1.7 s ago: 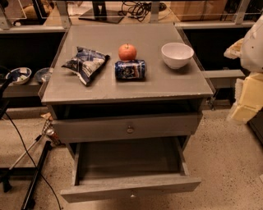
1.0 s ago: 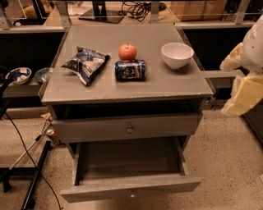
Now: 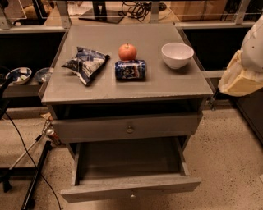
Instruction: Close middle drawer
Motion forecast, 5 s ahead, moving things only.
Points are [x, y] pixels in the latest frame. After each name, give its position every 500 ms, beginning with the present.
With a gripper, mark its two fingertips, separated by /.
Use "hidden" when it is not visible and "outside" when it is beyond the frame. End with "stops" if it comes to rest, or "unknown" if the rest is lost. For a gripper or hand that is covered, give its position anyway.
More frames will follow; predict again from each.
robot gripper: [219, 86]/[221, 90] [217, 99]/[218, 103] [210, 116]/[211, 120] [198, 131]/[200, 135] [194, 142]/[195, 145] [189, 153]/[190, 156] [182, 162]/[183, 166] [179, 168]/[180, 171] [172, 175]/[173, 178] [164, 181]/[166, 184] [163, 187]/[164, 190]

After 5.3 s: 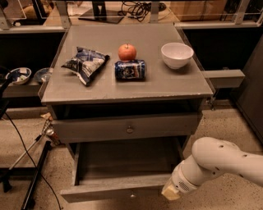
robot gripper: [162, 191]/[163, 194] [157, 196]/[158, 199] [154, 198]/[155, 201] [153, 198]/[154, 201] [152, 198]/[153, 200] [150, 200]/[151, 203] [146, 200]/[148, 202] [147, 199]/[147, 202] [147, 199]/[147, 202] [147, 194]/[145, 205] [148, 189]/[142, 208]

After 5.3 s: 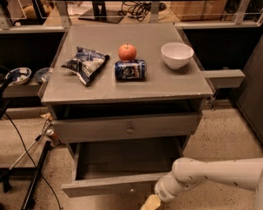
robot gripper: [149, 186]/[141, 208] [148, 189]/[141, 208] [145, 196]/[146, 203] [143, 195]/[144, 198] [141, 194]/[142, 197] [141, 194]/[142, 197] [141, 194]/[141, 197] [143, 188]/[138, 204] [148, 180]/[137, 208] [148, 181]/[137, 208] [144, 186]/[138, 203]

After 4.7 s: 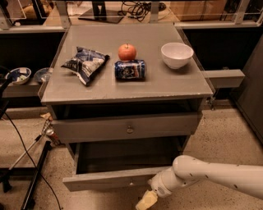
robot gripper: [148, 181]/[137, 208] [143, 188]/[138, 201] [141, 193]/[141, 196] [141, 188]/[142, 191] [141, 186]/[142, 189] [141, 185]/[142, 188] [141, 185]/[142, 187] [145, 179]/[138, 194] [149, 174]/[135, 201] [146, 177]/[138, 193] [143, 180]/[139, 188]

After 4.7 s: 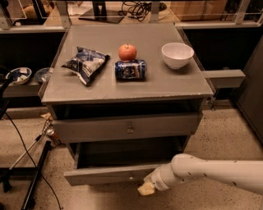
gray wooden drawer with knob: [129, 157] [129, 157] [129, 157] [129, 157] [129, 157] [128, 154] [128, 152] stops
robot gripper: [144, 180]/[138, 190] [142, 180]/[140, 187] [141, 181]/[141, 183] [141, 178]/[141, 180] [141, 178]/[141, 180] [145, 172]/[139, 185] [149, 167]/[136, 190] [151, 163]/[134, 193] [150, 165]/[134, 191] [144, 172]/[138, 183] [142, 174]/[141, 178]

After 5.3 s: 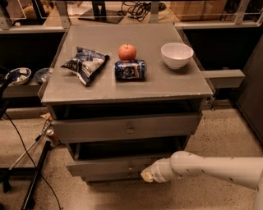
gray wooden drawer with knob: [128, 150] [128, 150] [128, 150] [128, 150] [128, 150] [128, 148] [128, 144] stops
robot gripper: [141, 173]/[142, 176] [141, 169]/[141, 171] [140, 167]/[141, 169] [140, 166]/[141, 168] [141, 165]/[139, 169] [143, 162]/[137, 172] [148, 157]/[132, 179] [147, 159]/[133, 177] [143, 162]/[137, 171] [141, 163]/[140, 167] [140, 162]/[141, 165]

